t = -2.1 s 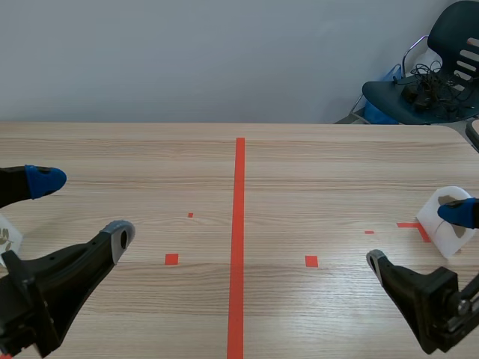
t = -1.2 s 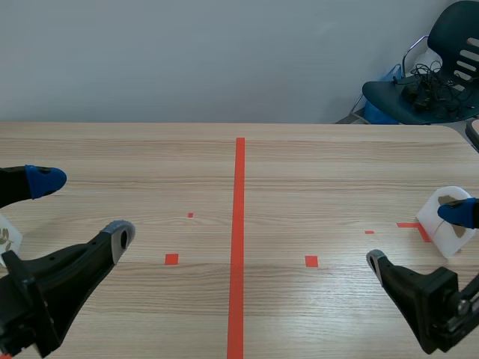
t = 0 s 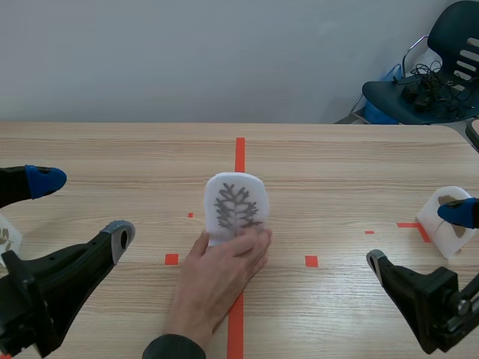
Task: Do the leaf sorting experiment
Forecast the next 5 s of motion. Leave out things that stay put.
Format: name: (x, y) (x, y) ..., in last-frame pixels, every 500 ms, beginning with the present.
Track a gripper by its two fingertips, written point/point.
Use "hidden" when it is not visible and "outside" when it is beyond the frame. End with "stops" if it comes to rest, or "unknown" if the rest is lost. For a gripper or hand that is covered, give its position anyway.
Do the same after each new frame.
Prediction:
robot's left gripper: (65, 182)/(125, 222) (65, 182)/(125, 222) (65, 182)/(125, 222) (65, 182)/(125, 222) (65, 182)/(125, 222) (65, 184)/(124, 226) (80, 185)/(136, 232) (125, 195)/(172, 234) (176, 194)/(218, 229) (222, 192)/(265, 226) (235, 203)/(257, 222)
robot's right gripper: (368, 249)/(436, 208) (368, 249)/(436, 208) (368, 248)/(438, 208) (369, 249)/(438, 208) (370, 243)/(439, 201) (368, 220)/(438, 178) stops

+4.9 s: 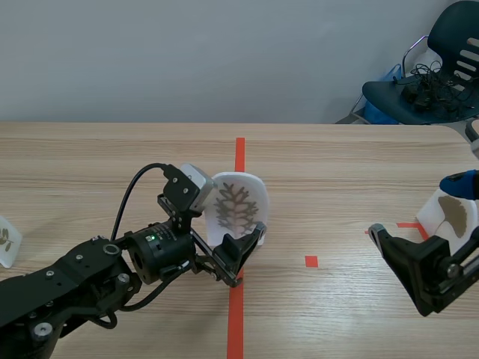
white card with branched leaf print: (237, 209) (239, 217) (161, 215) (83, 214) (20, 215) (15, 228) stops
robot's left gripper: (231, 200)/(261, 225) (245, 210)/(246, 210) (238, 190)/(239, 190) (118, 189)/(119, 189) (11, 195)/(12, 195) (9, 215)/(9, 215) outside/(12, 194) outside/(20, 97) (44, 166)/(101, 199) (78, 198)/(131, 234) (79, 198)/(132, 233)
robot's right gripper: (369, 223)/(438, 181) (369, 223)/(438, 181) (369, 223)/(438, 181) (370, 226)/(439, 185) (370, 226)/(439, 185) (369, 225)/(438, 185) (369, 225)/(438, 185) (369, 224)/(438, 184) (366, 219)/(435, 181) (366, 192)/(440, 150) (366, 192)/(440, 150)

